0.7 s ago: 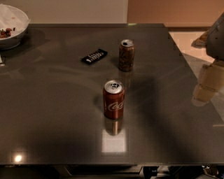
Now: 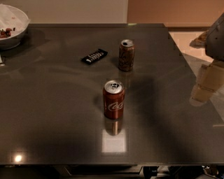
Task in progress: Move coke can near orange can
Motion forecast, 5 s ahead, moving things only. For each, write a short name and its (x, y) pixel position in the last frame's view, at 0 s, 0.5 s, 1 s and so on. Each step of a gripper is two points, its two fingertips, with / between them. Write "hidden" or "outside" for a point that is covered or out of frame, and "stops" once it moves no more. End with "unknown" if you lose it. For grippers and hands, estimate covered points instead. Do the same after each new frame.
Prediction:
red Coca-Cola can: (114, 100) (114, 100) (114, 100) (114, 100) (114, 100) (113, 101) (113, 102) (120, 96) (129, 85) (136, 72) (138, 67)
robot gripper: (195, 102)/(191, 44) (171, 107)/(169, 50) (147, 112)/(146, 56) (129, 119)/(127, 65) (117, 125)/(116, 73) (113, 117)/(113, 79) (108, 109)/(110, 85) (114, 100)/(118, 79) (123, 87)/(128, 69) (130, 72)/(136, 57) (131, 66)/(138, 52)

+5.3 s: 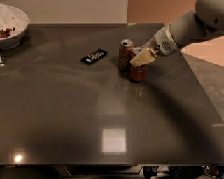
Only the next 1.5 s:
robot gripper: (132, 63)/(139, 50) (134, 62)/(141, 49) (134, 65)/(145, 46) (133, 69)/(149, 43)

